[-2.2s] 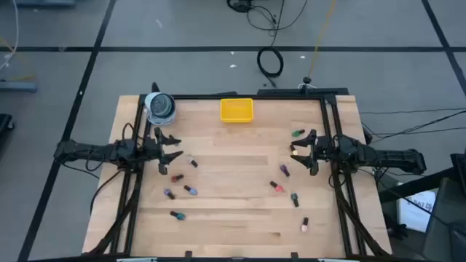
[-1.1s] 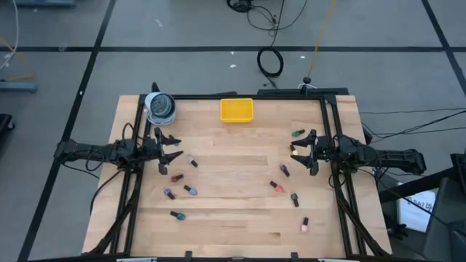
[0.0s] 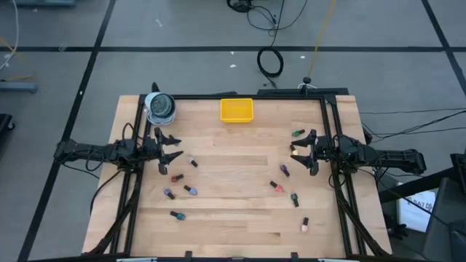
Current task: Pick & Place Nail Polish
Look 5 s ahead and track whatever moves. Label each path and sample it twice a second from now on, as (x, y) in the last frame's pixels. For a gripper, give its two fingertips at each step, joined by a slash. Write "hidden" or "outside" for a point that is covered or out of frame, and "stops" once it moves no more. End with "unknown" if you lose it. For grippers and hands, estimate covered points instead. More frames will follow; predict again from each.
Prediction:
robot's right gripper: (289, 157)/(290, 145) (289, 157)/(290, 145) (289, 157)/(290, 145) (289, 157)/(290, 145) (289, 157)/(290, 145) (289, 157)/(290, 145) (289, 157)/(290, 145) (292, 151)/(292, 139) (297, 137)/(300, 125) (296, 124)/(305, 115) (296, 130)/(304, 122)

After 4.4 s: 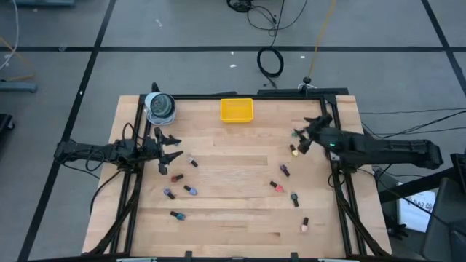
green nail polish bottle: (298, 133) hidden hidden (291, 141) (291, 142) (291, 142) (291, 142) (291, 142) (290, 141) (286, 139) (278, 142)
robot's right gripper: (295, 127)/(304, 117) (295, 130)/(303, 122) (296, 132)/(305, 126) (290, 139)/(297, 133) (292, 144)/(295, 134) (288, 151)/(291, 142) (288, 148)/(292, 138) (289, 149)/(292, 142) (289, 146)/(290, 144) (282, 141)/(283, 139) (275, 141)/(276, 139)

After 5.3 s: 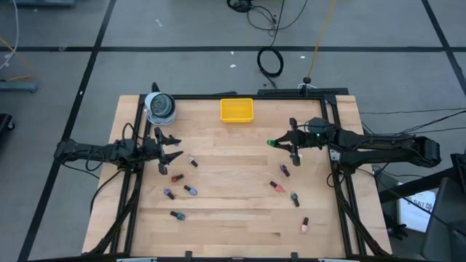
green nail polish bottle: (274, 143) (273, 149) (270, 147) (262, 143) (259, 139) stops
robot's left gripper: (183, 142)/(184, 152) (182, 140)/(183, 150) (179, 136)/(181, 145) (196, 139)/(198, 148) (227, 133)/(231, 141) (258, 138)/(262, 145) (259, 133)/(263, 142) stops
robot's right gripper: (273, 145)/(272, 142) (271, 150)/(271, 148) (268, 147)/(268, 145) (259, 142)/(260, 140) (258, 139)/(258, 136) stops

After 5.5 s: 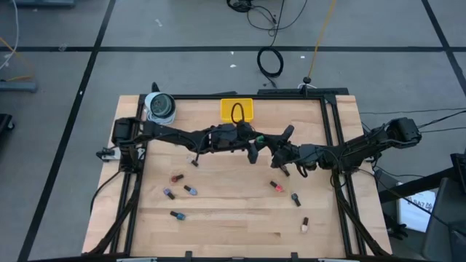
green nail polish bottle: (262, 139) (261, 137) (260, 135) (242, 121) (236, 114) hidden hidden hidden hidden hidden hidden
robot's left gripper: (265, 135)/(269, 142) (265, 135)/(268, 140) (264, 132)/(265, 134) (245, 117)/(246, 119) (237, 111)/(239, 113) (239, 111)/(241, 112) (239, 112)/(244, 116) (243, 124)/(246, 130) (237, 129)/(242, 133) (244, 134)/(247, 137) (240, 135)/(245, 139)
robot's right gripper: (261, 138)/(262, 136) (261, 138)/(262, 136) (260, 141)/(263, 134) (269, 137)/(276, 126) (273, 133)/(280, 123) stops

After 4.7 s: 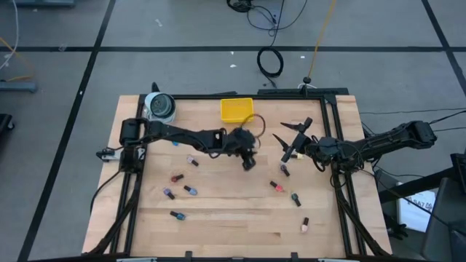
robot's left gripper: (255, 148)/(257, 153) (238, 132)/(246, 138) (235, 131)/(244, 137) (234, 131)/(239, 135) (236, 134)/(237, 135) (241, 134)/(242, 135) (234, 110)/(235, 111) (232, 110)/(235, 112) (234, 113)/(238, 116) (256, 124)/(258, 129) (250, 120)/(252, 126)
robot's right gripper: (273, 133)/(280, 123) (273, 132)/(280, 122) (273, 132)/(280, 122) (273, 132)/(280, 122) (273, 133)/(280, 123) (273, 133)/(280, 123) (273, 133)/(280, 123) (273, 133)/(280, 123) (273, 137)/(279, 127) (287, 160)/(290, 151) (290, 160)/(294, 152)

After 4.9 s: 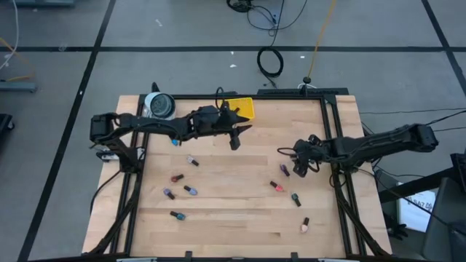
robot's left gripper: (250, 119)/(252, 125) (249, 122)/(251, 127) (248, 123)/(250, 128) (249, 123)/(250, 129) (262, 140)/(262, 146) (264, 140)/(264, 147) (263, 138)/(264, 152) (270, 138)/(270, 155) (278, 136)/(279, 152) (278, 139)/(278, 149) (278, 141)/(278, 146)
robot's right gripper: (292, 160)/(296, 152) (291, 160)/(294, 152) (293, 160)/(294, 158) (277, 152)/(278, 150) (267, 140)/(268, 137) stops

